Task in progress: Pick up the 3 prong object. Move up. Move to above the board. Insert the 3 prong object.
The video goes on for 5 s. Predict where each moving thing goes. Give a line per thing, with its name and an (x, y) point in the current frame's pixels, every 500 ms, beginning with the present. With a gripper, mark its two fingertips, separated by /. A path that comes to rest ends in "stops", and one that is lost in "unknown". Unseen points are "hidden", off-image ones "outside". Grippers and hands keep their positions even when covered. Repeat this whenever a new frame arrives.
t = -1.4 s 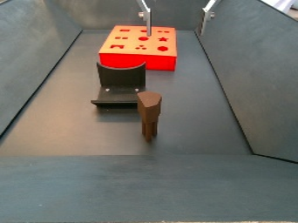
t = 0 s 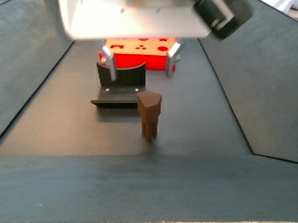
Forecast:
brown three-prong peg: (149, 113) (147, 114) (145, 115) (145, 116) (146, 106) (148, 90) (151, 74) (152, 39) (154, 11) (158, 2) hidden
gripper: (119, 77)/(165, 75) (120, 113)/(164, 107) (135, 120)/(155, 117) (137, 120)/(157, 117) (138, 115)/(158, 112) (138, 100)/(160, 97) (138, 86)/(167, 82) (135, 49)/(175, 45) outside outside outside

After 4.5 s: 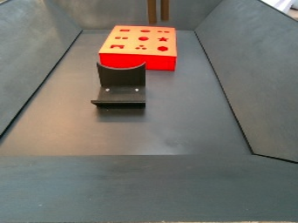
brown three-prong peg: (158, 2) hidden hidden hidden hidden hidden (150, 0) (139, 5) (135, 11) (136, 17) (137, 24)
gripper: outside outside outside outside outside outside outside outside (131, 10)/(142, 12) (131, 16)/(142, 19) (131, 25)/(142, 27)

